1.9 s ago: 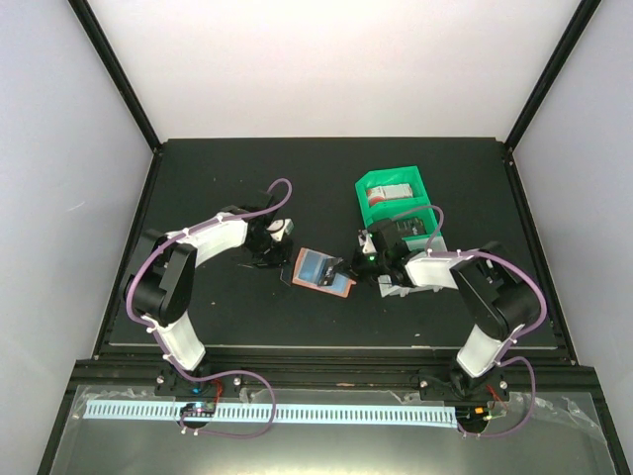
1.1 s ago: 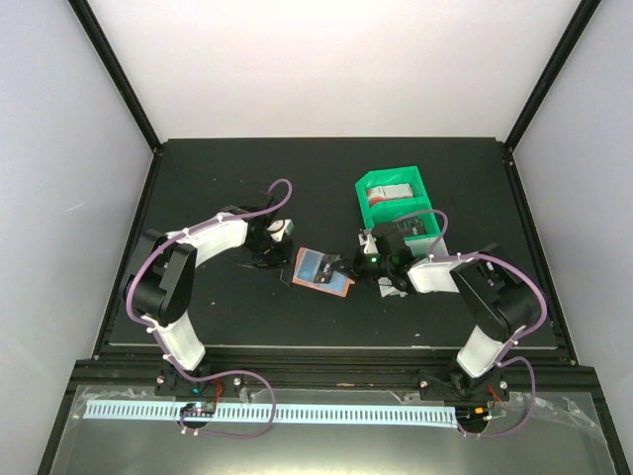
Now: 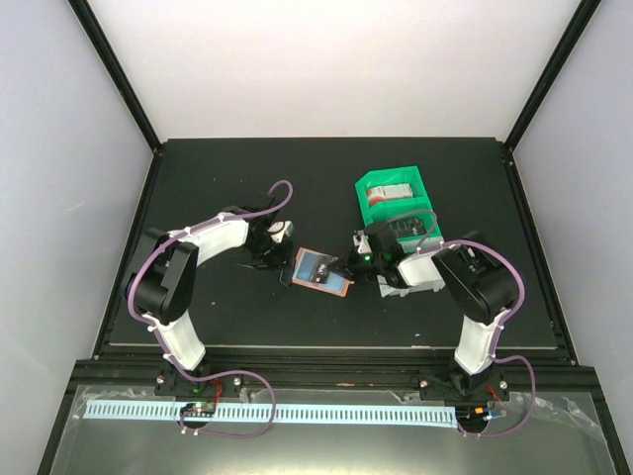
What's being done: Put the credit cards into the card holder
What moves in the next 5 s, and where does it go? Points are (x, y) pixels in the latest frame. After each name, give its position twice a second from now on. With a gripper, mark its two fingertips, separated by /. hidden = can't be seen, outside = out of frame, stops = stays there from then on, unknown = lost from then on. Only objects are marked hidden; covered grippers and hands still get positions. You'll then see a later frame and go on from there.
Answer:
black VIP card: (321, 270) (315, 269) (314, 271) (316, 274) (313, 276) (307, 277) stops
black VIP card: (288, 272) (287, 272) (288, 275) (290, 278) (290, 280) (286, 274) (278, 250) (277, 238) (280, 239) (289, 237) (298, 233)
left gripper: (286, 267)/(283, 270) (286, 268)/(283, 271) (288, 270)/(285, 273) (291, 273)/(288, 276) (292, 274)/(289, 277) (289, 269)/(286, 272) (282, 250)/(281, 254) (282, 243)/(282, 247) (284, 242)/(284, 246) (290, 246)/(290, 250) (295, 250)/(295, 254)
right gripper: (327, 264)/(327, 268) (320, 263)/(320, 267) (317, 266)/(317, 270) (315, 268)/(316, 273) (310, 271)/(311, 275) (306, 266)/(307, 272) (306, 248)/(307, 257) (294, 247)/(294, 254) (281, 255)/(281, 259) (289, 251)/(289, 256) (300, 245)/(300, 250)

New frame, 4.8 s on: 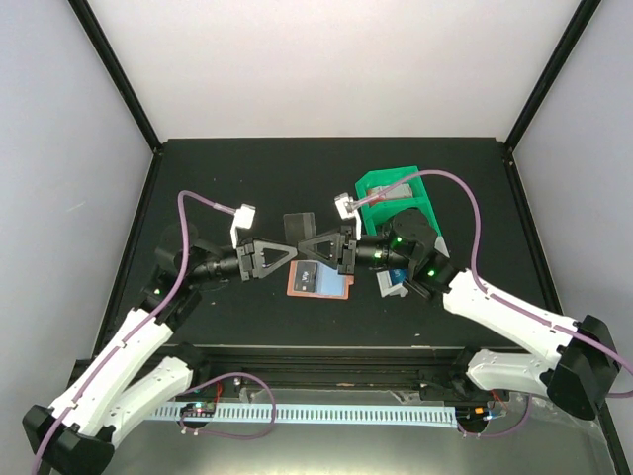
black VIP card: (300, 232) (295, 235) (300, 273) (307, 278) (312, 277) (315, 276) (316, 277) (321, 278) stops
left gripper: (296, 249)/(296, 253) (293, 252)/(293, 256) (300, 282)/(300, 286) (305, 285)/(304, 289) (309, 283)/(308, 287) (312, 282)/(311, 286) (314, 283)/(313, 287) (322, 283)/(321, 287) (323, 282)/(321, 286) (321, 275)/(317, 287) (319, 271)/(314, 287)
right gripper: (299, 243)/(299, 248) (303, 249)/(303, 254) (339, 273)/(341, 282) (335, 277)/(339, 294) (332, 278)/(336, 295) (330, 279)/(334, 296) (331, 279)/(334, 296) (331, 279)/(334, 296) (331, 278)/(334, 295) (331, 273)/(333, 292) (332, 270)/(334, 290)

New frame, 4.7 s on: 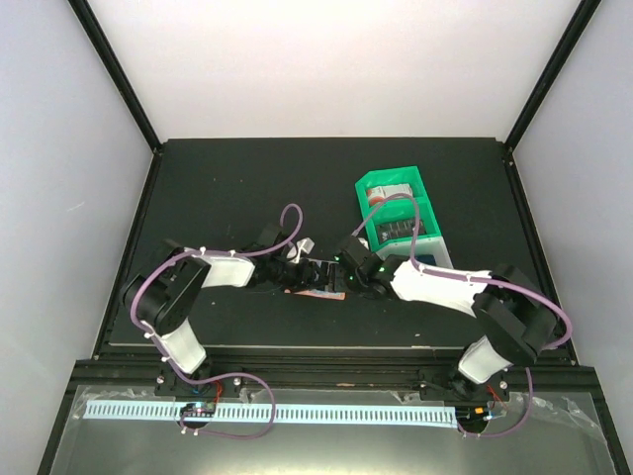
black VIP card: (322, 276) (324, 277) (326, 277) (325, 277) (324, 277) (322, 277) (317, 276) (312, 275) (304, 273) (299, 272) (299, 272)
left gripper: (320, 271)/(315, 287) (319, 270)/(313, 287) (317, 269)/(311, 286) (316, 269)/(311, 286) (316, 270)/(311, 287) (316, 270)/(311, 287) (316, 270)/(310, 287) (314, 270)/(308, 287) (298, 263)/(294, 277) (281, 252)/(280, 265) (279, 247)/(276, 263)
right gripper: (330, 270)/(332, 290) (334, 270)/(335, 290) (338, 270)/(338, 290) (337, 272)/(337, 291) (336, 274)/(335, 293) (334, 275)/(332, 295) (329, 271)/(327, 290) (324, 269)/(323, 288) (306, 265)/(307, 277) (293, 259)/(295, 265) (335, 218)/(337, 229)

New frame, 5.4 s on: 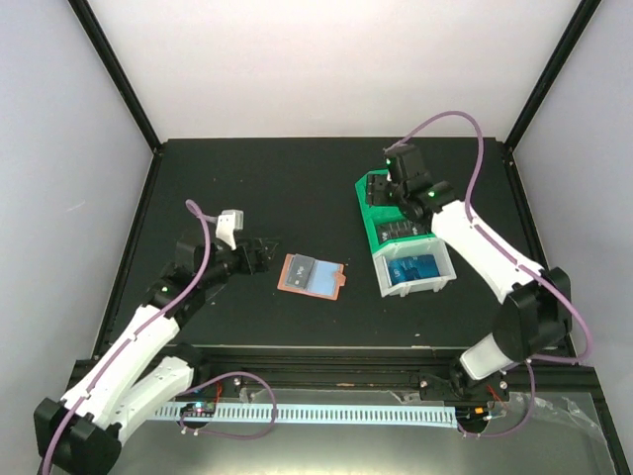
left gripper: (278, 242)/(274, 261) (302, 224)/(298, 236) (326, 205)/(323, 211) (346, 201)/(343, 206) (358, 201)/(356, 206) (357, 205)/(354, 209) (356, 206)/(353, 210) (356, 206)/(353, 210) (356, 207)/(353, 211) (354, 208)/(351, 212) (351, 210)/(348, 214)
right gripper: (369, 186)/(370, 201) (372, 187)/(375, 198) (375, 188)/(380, 194) (374, 189)/(379, 195) (370, 190)/(375, 196) (363, 191)/(370, 196) stops

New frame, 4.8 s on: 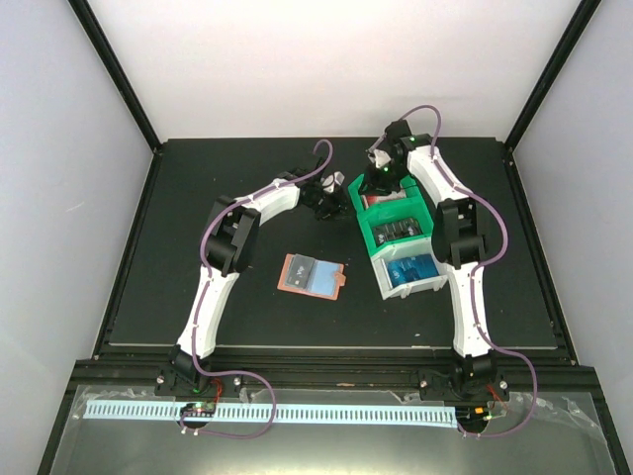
red and white card: (383, 196) (381, 196) (379, 197) (378, 198) (377, 198) (375, 198) (372, 198) (363, 196) (370, 179) (330, 241) (318, 269)
left gripper: (351, 209)/(348, 213) (350, 211)/(347, 214) (349, 212)/(346, 216) (346, 218)/(343, 222) (344, 219)/(341, 223) (343, 220)/(340, 224) (343, 220)/(340, 224) (342, 219)/(339, 223) (329, 205)/(326, 209) (298, 251)/(295, 255) (285, 269)/(282, 273)
right gripper: (360, 191)/(366, 196) (358, 193)/(365, 198) (357, 195)/(363, 199) (356, 199)/(363, 203) (357, 198)/(363, 201) (357, 197)/(363, 199) (358, 195)/(362, 197) (359, 189)/(363, 191) (371, 182)/(374, 186) (334, 241)/(335, 245) (323, 268)/(323, 272)

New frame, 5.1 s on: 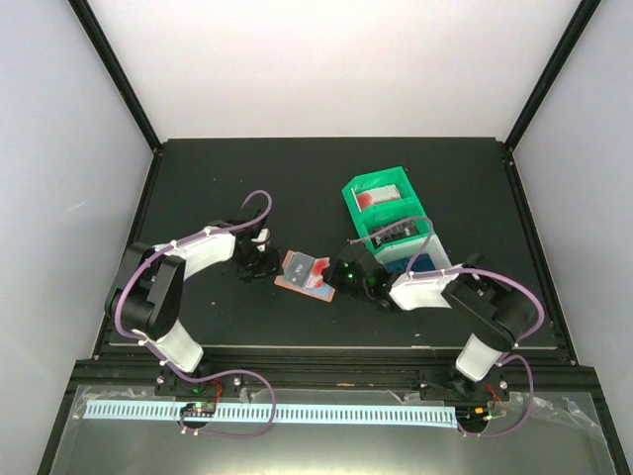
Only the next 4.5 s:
red and white card: (318, 273) (320, 270) (320, 270) (320, 272) (316, 275) (312, 277) (305, 274) (306, 272) (304, 274) (300, 274)
left gripper: (283, 271)/(280, 275) (284, 268)/(281, 272) (286, 265)/(283, 269) (292, 275)/(289, 279) stops
right gripper: (322, 272)/(322, 276) (324, 270)/(324, 273) (324, 269)/(324, 273) (324, 271)/(324, 275) (320, 273)/(320, 277) (318, 275)/(318, 279) (311, 272)/(311, 276) (312, 270)/(312, 274) (309, 272)/(309, 276) (306, 272)/(306, 276)

